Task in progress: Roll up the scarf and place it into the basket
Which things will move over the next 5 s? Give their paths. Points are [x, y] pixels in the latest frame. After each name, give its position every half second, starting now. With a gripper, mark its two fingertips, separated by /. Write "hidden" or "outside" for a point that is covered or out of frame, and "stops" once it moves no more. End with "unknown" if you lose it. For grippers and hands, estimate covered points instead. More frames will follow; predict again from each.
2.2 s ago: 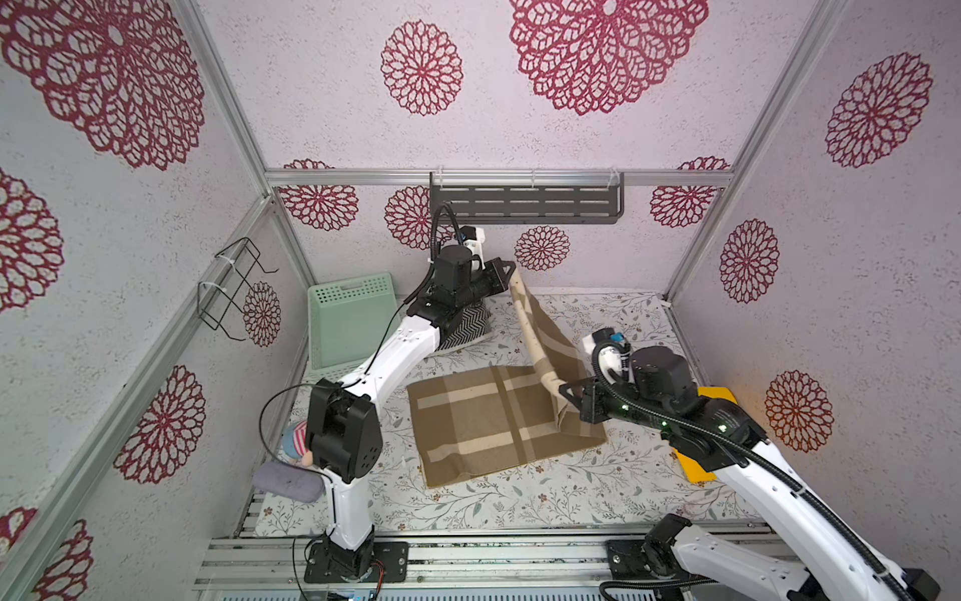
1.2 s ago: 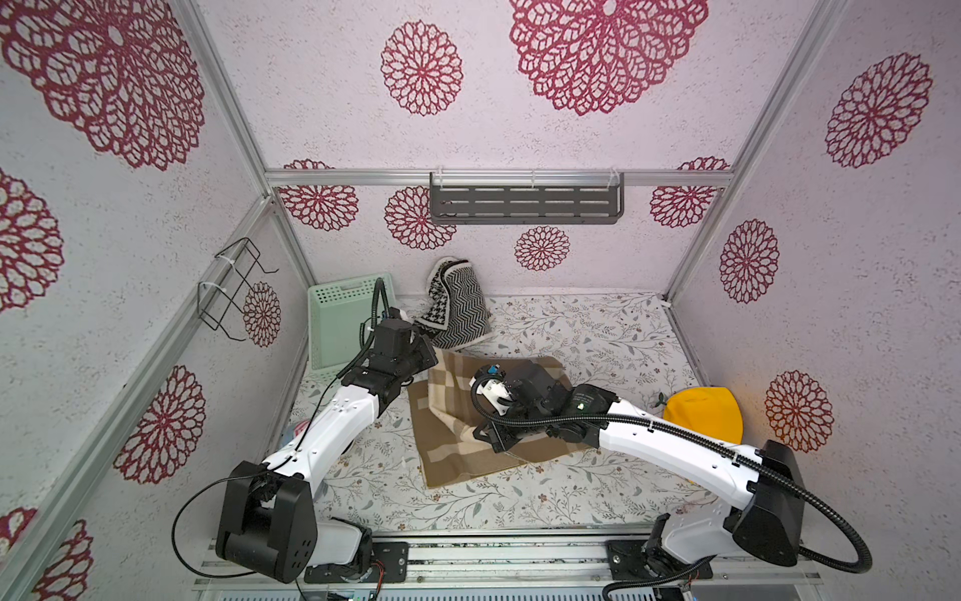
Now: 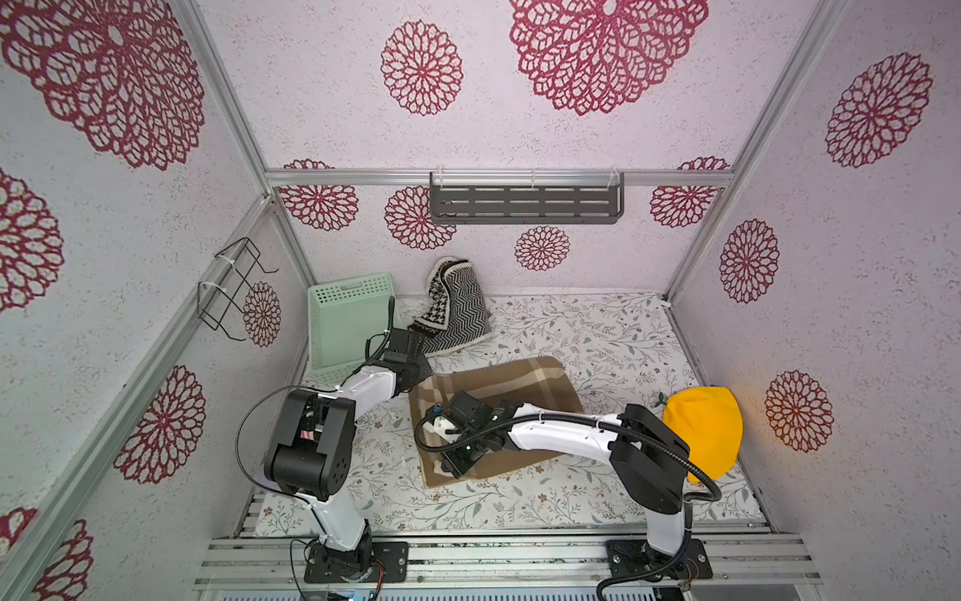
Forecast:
brown plaid scarf: [495, 418] [497, 419] [499, 421] [502, 420] [526, 411] [547, 399] [536, 398] stops
robot's left gripper: [417, 371]/[418, 370] [406, 379]/[423, 370] [416, 372]/[442, 358] [434, 433]/[452, 422] [469, 391]/[481, 385] [515, 345]/[528, 339] [494, 331]/[513, 323] [520, 438]/[545, 450] [530, 462]/[548, 485] [503, 474]/[520, 493] [503, 478]/[507, 481]
robot's right gripper: [443, 468]/[445, 467] [436, 482]/[451, 469] [502, 379]/[525, 372] [556, 407]/[573, 406] [578, 446]/[589, 448] [548, 466]/[557, 467] [512, 450]/[528, 450] [604, 446]/[620, 453] [610, 461]/[625, 470] [601, 453]/[616, 463] [598, 451]/[607, 457]

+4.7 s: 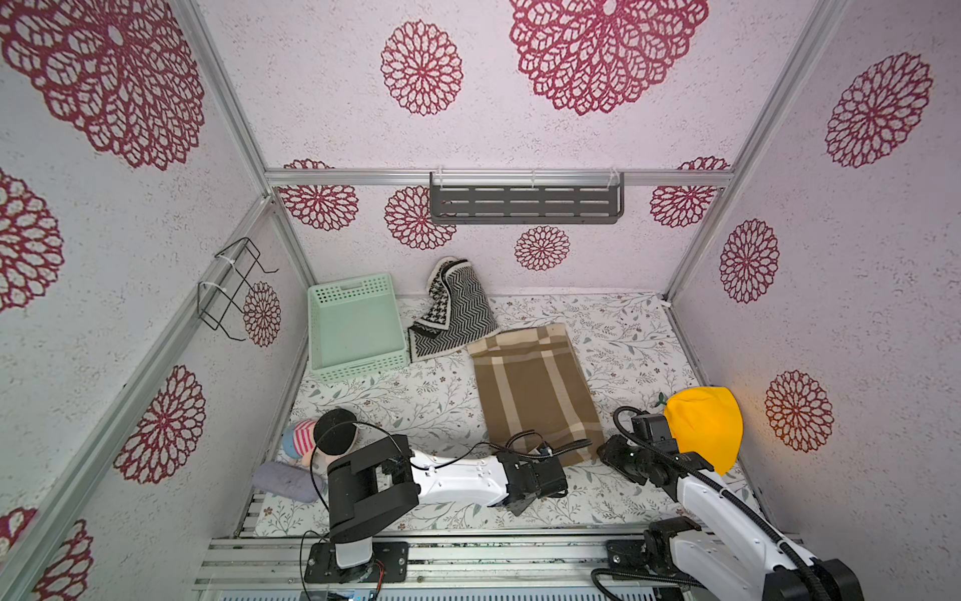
brown plaid scarf: [536, 398] [536, 398] [534, 399] [532, 399] [531, 401] [529, 404] [524, 403] [513, 403] [507, 403] [503, 403] [497, 401]
robot's left gripper: [502, 475]/[516, 490] [500, 476]/[501, 476] [494, 474]/[494, 474] [491, 473]/[491, 474] [480, 466]/[480, 467] [481, 475]/[482, 475] [469, 458]/[469, 458] [442, 445]/[442, 445] [427, 442]/[427, 442] [424, 441]/[424, 441] [418, 422]/[419, 422]
robot's right gripper: [598, 451]/[612, 461] [599, 450]/[606, 455] [590, 449]/[600, 458] [599, 449]/[600, 450] [611, 435]/[612, 436] [594, 458]/[609, 464] [553, 448]/[569, 447] [527, 463]/[543, 452] [507, 493]/[520, 474] [515, 482]/[519, 477] [509, 466]/[511, 465]

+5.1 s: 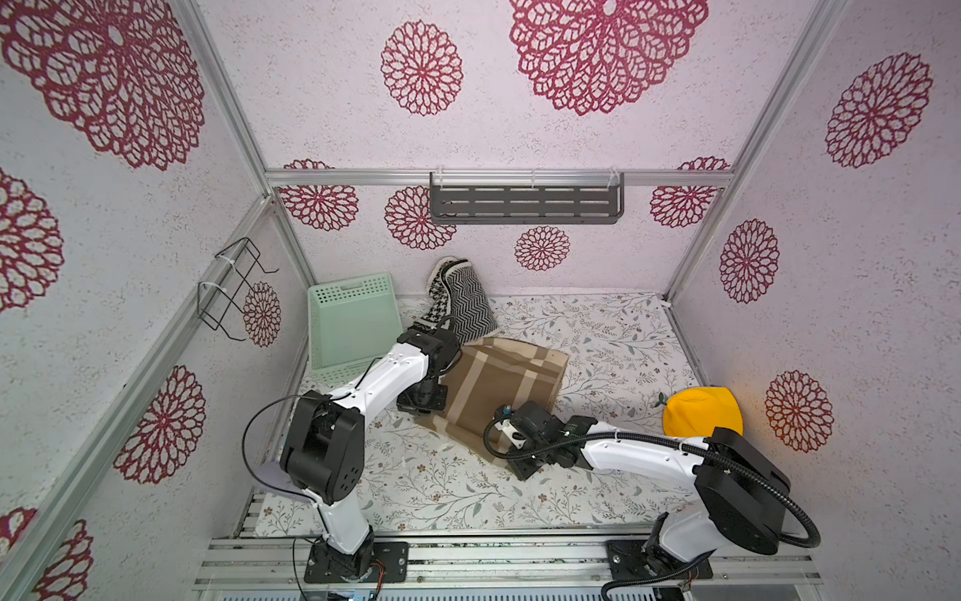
robot's left gripper: [421, 417]/[421, 417] [426, 416]/[426, 416] [426, 414]/[427, 414] [427, 415]/[428, 415] [419, 407]/[439, 410] [435, 389]/[464, 402] [471, 402]/[490, 427] [464, 414]/[472, 424] [468, 407]/[469, 408] [466, 404]/[470, 409] [458, 394]/[473, 411]
robot's right gripper: [509, 463]/[510, 462] [513, 453]/[523, 447] [511, 437]/[528, 423] [495, 474]/[507, 449] [495, 452]/[496, 449] [507, 444]/[508, 443] [518, 444]/[519, 444] [518, 440]/[521, 440] [526, 420]/[541, 418] [509, 442]/[528, 422] [511, 441]/[528, 419]

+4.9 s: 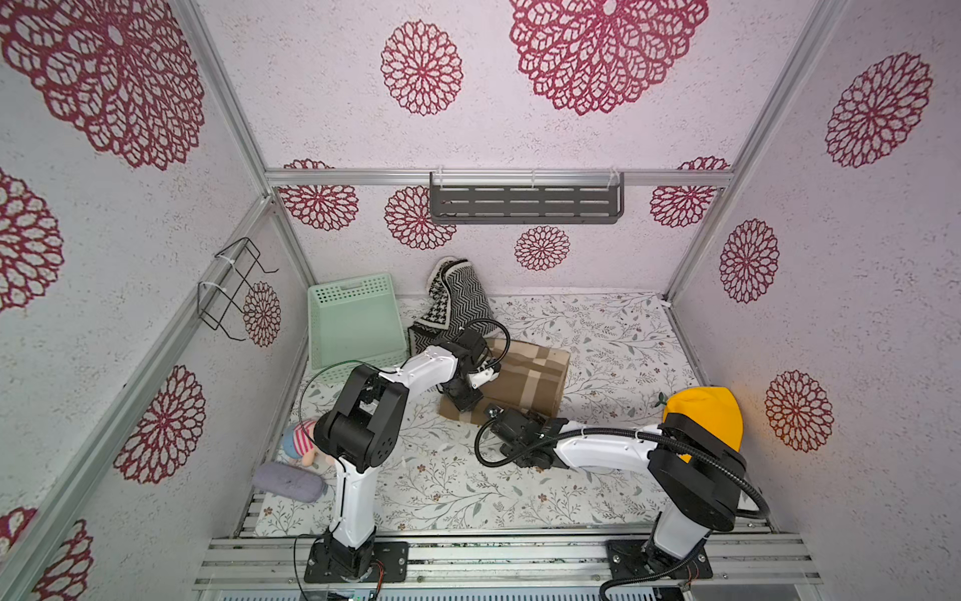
brown plaid scarf: [508, 386] [509, 385] [510, 401] [514, 404] [517, 406] [519, 404] [521, 402] [525, 397] [526, 393] [519, 400] [518, 405]
robot's left gripper: [462, 399]/[471, 410] [431, 366]/[459, 391] [422, 385]/[462, 395] [431, 409]/[467, 409] [464, 395]/[478, 394] [478, 392]/[489, 391] [480, 387]/[487, 386] [485, 387]/[495, 386] [487, 387]/[498, 385] [464, 364]/[483, 360] [468, 388]/[483, 385]
robot's right gripper: [513, 445]/[532, 422] [516, 426]/[523, 419] [504, 441]/[508, 441] [503, 441]/[509, 444] [509, 430]/[516, 435] [513, 422]/[521, 428] [523, 406]/[541, 412] [502, 426]/[526, 411] [511, 445]/[530, 423] [510, 438]/[517, 433] [507, 434]/[512, 435]

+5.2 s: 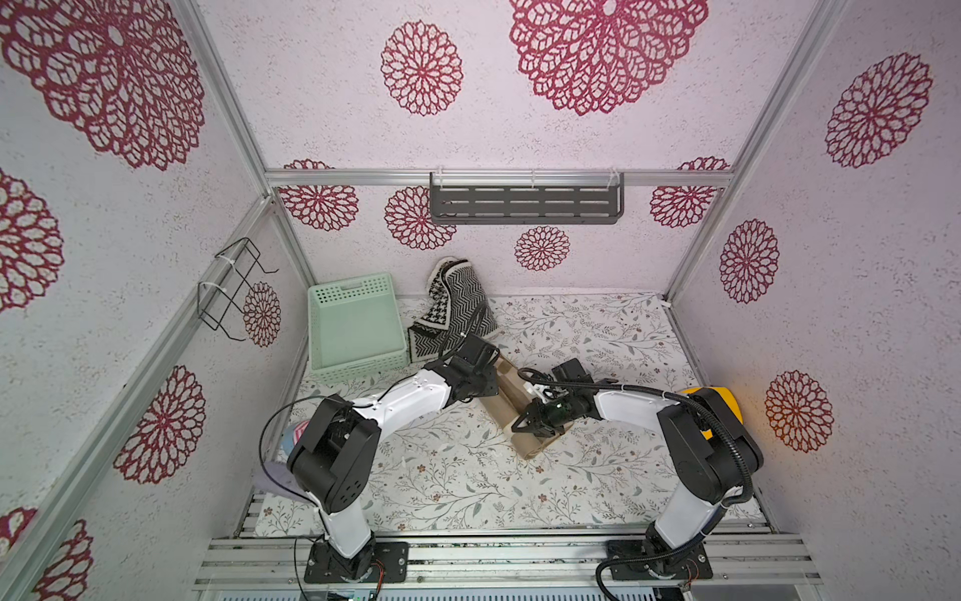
robot's left gripper: [481, 383]/[494, 382] [496, 377]/[504, 376] [504, 373]/[511, 373] [504, 374]/[512, 373] [498, 370]/[515, 369] [469, 347]/[492, 345] [485, 373]/[499, 373] [497, 377]/[507, 377] [506, 371]/[517, 370] [500, 366]/[521, 363] [480, 396]/[509, 386]
robot's right gripper: [512, 429]/[519, 432] [528, 419]/[538, 425] [542, 405]/[563, 405] [516, 436]/[537, 417] [529, 435]/[542, 423] [509, 440]/[516, 436] [512, 437]/[519, 438] [520, 430]/[536, 434] [531, 428]/[549, 430] stops

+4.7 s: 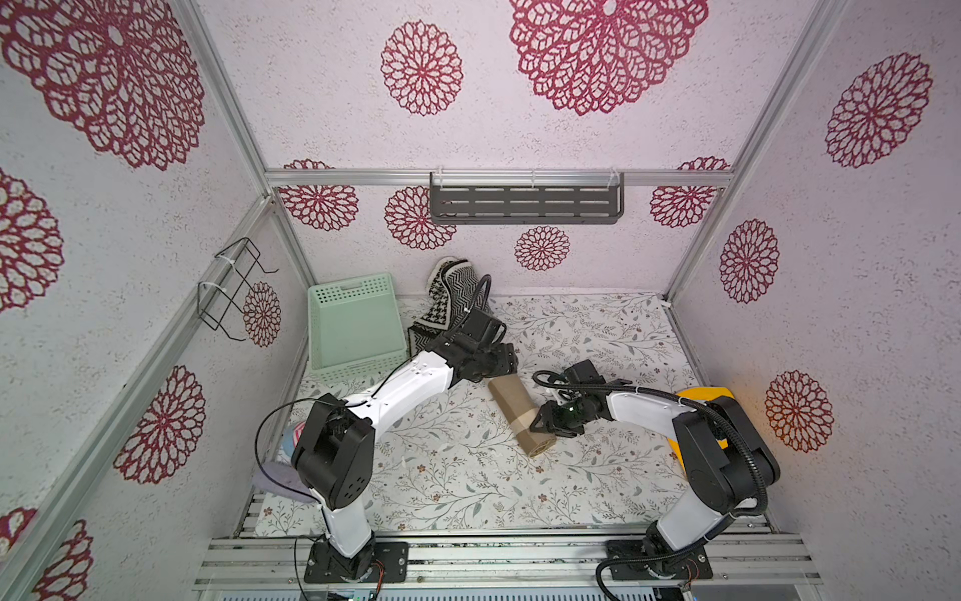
brown plaid scarf: [521, 415] [523, 413] [522, 410] [506, 404] [458, 372] [401, 331] [361, 309] [366, 317] [391, 323] [370, 331] [349, 339]
mint green basket: [357, 326] [357, 326] [357, 326] [357, 326] [357, 326] [357, 326] [357, 326] [358, 326] [372, 331] stops
robot's left gripper: [491, 367]/[516, 361] [485, 397]/[512, 387] [498, 390]/[518, 382] [495, 376]/[499, 375] [454, 330]/[460, 329] [391, 300]/[397, 300] [358, 296]/[363, 295] [363, 311]/[367, 309] [401, 320]/[404, 317] [360, 324]/[363, 321] [340, 340]/[354, 331]
robot's right gripper: [531, 429]/[544, 432] [528, 428]/[541, 432] [526, 424]/[538, 429] [534, 404]/[554, 410] [564, 368]/[596, 375] [581, 364]/[617, 371] [571, 363]/[607, 372] stops

